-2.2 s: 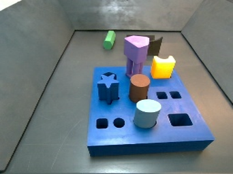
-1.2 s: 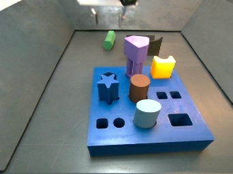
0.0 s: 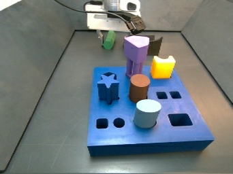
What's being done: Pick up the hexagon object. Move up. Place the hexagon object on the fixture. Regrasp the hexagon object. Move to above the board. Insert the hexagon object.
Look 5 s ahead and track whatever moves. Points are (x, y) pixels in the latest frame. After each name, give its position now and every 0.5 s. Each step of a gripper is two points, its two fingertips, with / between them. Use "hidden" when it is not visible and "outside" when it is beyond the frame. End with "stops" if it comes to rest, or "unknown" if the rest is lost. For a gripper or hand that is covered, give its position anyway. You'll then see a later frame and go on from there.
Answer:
green hexagonal peg: (110, 40) (114, 40) (114, 40) (114, 34) (114, 25) (114, 14) (114, 4) hidden hidden (152, 0) (150, 0)
gripper: (123, 47)/(105, 46) (118, 46)/(110, 45) (118, 46)/(110, 45) (119, 42)/(110, 42) (119, 33)/(110, 33) (120, 20)/(110, 20) (120, 3)/(110, 3) (133, 1)/(121, 2) (146, 2)/(134, 4) (158, 3)/(145, 5) (156, 4)/(144, 6)

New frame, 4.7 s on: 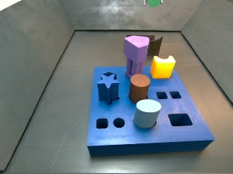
green hexagonal peg: (152, 0) (149, 0) (145, 3) (144, 11) (143, 27) (143, 31) (143, 36) (143, 38) stops
gripper: (160, 4)/(147, 6) (154, 4)/(143, 6) (154, 5)/(143, 5) (152, 17)/(141, 17) (151, 35)/(141, 35) (150, 41)/(141, 41) (158, 36)/(136, 36) (162, 19)/(138, 18) (167, 5)/(140, 3) (167, 2)/outside (166, 2)/outside

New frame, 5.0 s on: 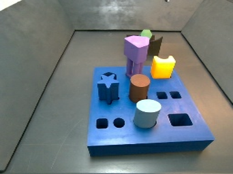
green hexagonal peg: (143, 38) (143, 38) (143, 38) (143, 38) (143, 38) (143, 38) (143, 38) (143, 38) (142, 18) hidden hidden
gripper: (166, 2)/outside (165, 1)/outside outside outside (161, 1)/outside (155, 22)/(133, 21) (153, 35)/(132, 36) (147, 36)/(138, 36) (147, 20)/(137, 20) (150, 1)/(139, 2) outside

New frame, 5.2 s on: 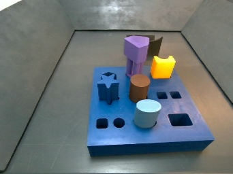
green hexagonal peg: hidden hidden hidden hidden hidden hidden (111, 28) (109, 39) (108, 51) (108, 58) (109, 59)
gripper: outside outside outside outside outside outside (123, 26)/(107, 21) (121, 46)/(108, 41) (117, 56)/(104, 51) (117, 59)/(103, 54) (118, 59)/(104, 54)

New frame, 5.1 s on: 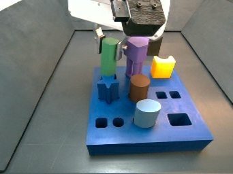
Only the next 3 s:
green hexagonal peg: (109, 59) (105, 60) (105, 60) (105, 60) (108, 60) (111, 64) (112, 68)
gripper: (118, 59)/(104, 54) (113, 59)/(99, 55) (112, 59)/(98, 56) (114, 59)/(100, 56) (117, 59)/(103, 55) (119, 64)/(105, 61) (120, 67)/(107, 63)

